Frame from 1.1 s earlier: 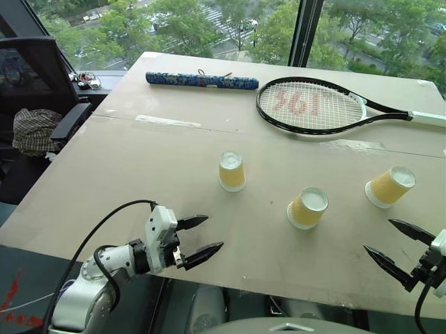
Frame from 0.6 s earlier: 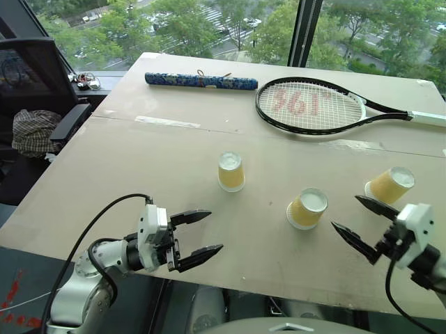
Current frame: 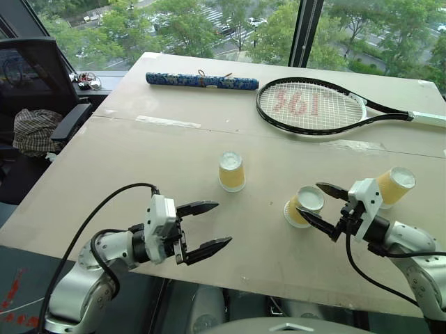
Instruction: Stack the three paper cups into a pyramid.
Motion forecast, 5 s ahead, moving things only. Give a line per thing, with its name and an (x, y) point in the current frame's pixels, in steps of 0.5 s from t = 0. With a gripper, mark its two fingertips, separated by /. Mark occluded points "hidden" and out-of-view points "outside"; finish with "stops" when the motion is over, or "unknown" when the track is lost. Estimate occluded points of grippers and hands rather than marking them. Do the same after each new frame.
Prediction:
yellow paper cup: (231, 172) (231, 172) (231, 172) (231, 172) (231, 172) (231, 172) (231, 172) (231, 172) (233, 171) (235, 170) (240, 164)
yellow paper cup: (304, 207) (296, 197) (287, 184) (285, 184) (284, 186) (282, 188) (279, 188) (276, 187) (277, 187) stops
yellow paper cup: (390, 187) (390, 187) (390, 187) (381, 186) (366, 183) (351, 181) (321, 191) (309, 198) (310, 199) (311, 199) (313, 200)
left gripper: (219, 203)/(232, 238) (218, 202)/(232, 237) (215, 202)/(230, 236) (217, 202)/(231, 238) (221, 202)/(233, 240) (224, 202)/(235, 243) (222, 204)/(233, 243) (220, 207)/(231, 244) (224, 191)/(235, 220) (230, 173)/(241, 194) (238, 154)/(248, 168)
right gripper: (316, 184)/(295, 207) (311, 171)/(292, 196) (306, 157)/(287, 183) (339, 145)/(315, 168) (354, 153)/(330, 171) (369, 161)/(344, 174) (333, 170)/(312, 187) (317, 177)/(299, 196) (322, 182)/(305, 209) (332, 188)/(315, 224) (346, 192)/(330, 234)

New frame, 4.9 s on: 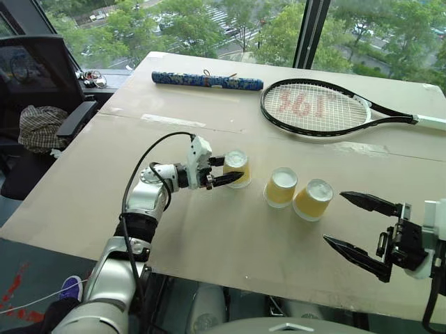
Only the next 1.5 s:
yellow paper cup: (237, 169) (254, 143) (305, 148) (304, 166)
left gripper: (235, 159)/(245, 173) (249, 136)/(259, 148) (302, 139)/(312, 155) (301, 155)/(310, 173)
right gripper: (339, 193)/(323, 236) (375, 188)/(356, 228) (402, 188)/(386, 225) (413, 198)/(394, 233)

